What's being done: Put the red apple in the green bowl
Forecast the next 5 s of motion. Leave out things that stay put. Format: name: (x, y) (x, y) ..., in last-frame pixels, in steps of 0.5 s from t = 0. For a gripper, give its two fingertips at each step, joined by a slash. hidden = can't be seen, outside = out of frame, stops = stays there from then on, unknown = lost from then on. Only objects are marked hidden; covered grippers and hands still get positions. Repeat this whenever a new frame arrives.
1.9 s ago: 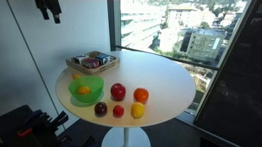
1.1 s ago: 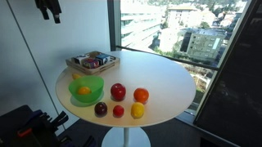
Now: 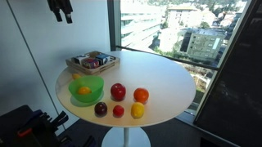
gripper: (69, 23)/(61, 22) (77, 26)/(70, 25) (83, 34)/(76, 32) (91, 36)/(83, 35) (91, 36)/(83, 35) (93, 37)/(85, 36) (102, 39)/(94, 38) (111, 48)/(103, 45) (118, 58)/(109, 54) (122, 66)/(111, 61) (122, 67)/(111, 62)

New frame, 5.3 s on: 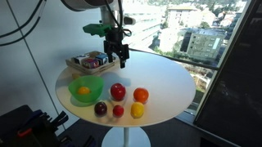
large red apple: (118, 91) (118, 91) (118, 91) (118, 91) (118, 91) (118, 91) (119, 91) (119, 89) (120, 88) (119, 81) (114, 73)
gripper: (122, 68)/(111, 63) (121, 75)/(111, 69) (122, 82)/(113, 76) (123, 86)/(114, 79) (122, 90)/(114, 83) (123, 92)/(114, 85) (123, 94)/(116, 88) (123, 93)/(116, 87) (124, 89)/(117, 83) (123, 82)/(115, 77) (119, 73)/(111, 69)

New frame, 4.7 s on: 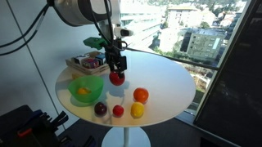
large red apple: (117, 78) (111, 69) (101, 68) (93, 71) (89, 76) (90, 80) (92, 84) (93, 86) stops
gripper: (121, 78)/(113, 73) (116, 69)/(108, 65) (106, 66)/(97, 64) (99, 69)/(88, 67) (95, 75)/(83, 73) (95, 79)/(84, 77) (98, 81)/(85, 78) (99, 79)/(86, 75) (99, 73)/(86, 69) (97, 70)/(85, 66) (97, 70)/(85, 66)

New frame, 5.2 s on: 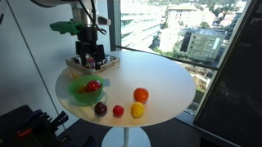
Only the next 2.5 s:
gripper: (97, 70)/(85, 66) (98, 68)/(85, 64) (94, 60)/(82, 56) (86, 49)/(74, 45) (77, 39)/(64, 35) (75, 30)/(62, 27)

